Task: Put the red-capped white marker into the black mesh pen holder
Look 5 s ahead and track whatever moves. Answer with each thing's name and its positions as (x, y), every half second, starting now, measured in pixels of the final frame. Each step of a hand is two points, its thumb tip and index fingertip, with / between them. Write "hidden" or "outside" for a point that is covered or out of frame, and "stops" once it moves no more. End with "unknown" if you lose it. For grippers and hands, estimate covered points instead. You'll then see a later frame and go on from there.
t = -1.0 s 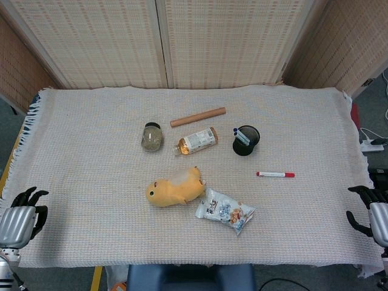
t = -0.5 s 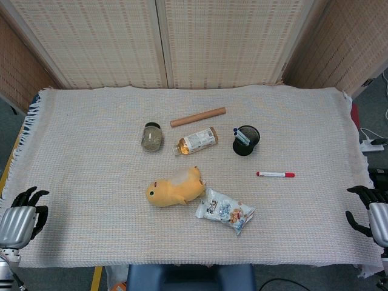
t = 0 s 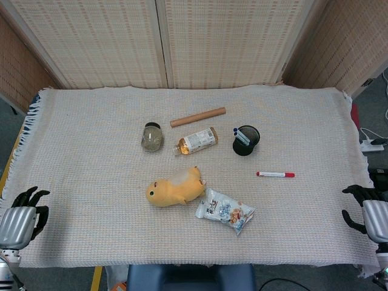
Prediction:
red-capped white marker: (275, 175) (275, 175) (275, 174) (275, 174) (275, 174) (275, 174) (275, 175) (275, 175) (272, 173) (259, 167) (242, 143)
right robot hand: (343, 210)/(342, 192) (311, 186)/(306, 170) (273, 175)/(268, 162) (261, 175)/(257, 165) (262, 174)/(259, 167) (263, 174)/(261, 169) (263, 175)/(261, 170) (263, 175)/(263, 171) (260, 174)/(259, 169) (246, 169)/(245, 162) (238, 149)/(236, 135)

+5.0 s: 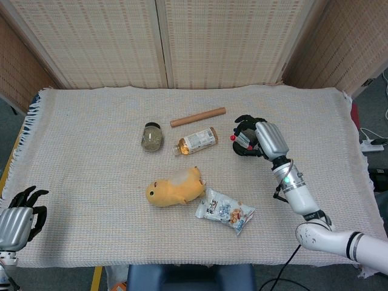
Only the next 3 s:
red-capped white marker: (242, 143) (258, 124) (250, 127) (247, 135) (245, 142) stops
right robot hand: (238, 149)/(236, 135) (253, 123)/(254, 116) (248, 129)/(247, 120) (249, 139)/(243, 123) (250, 142)/(240, 120) (265, 153)/(257, 130) (312, 185)/(311, 174)

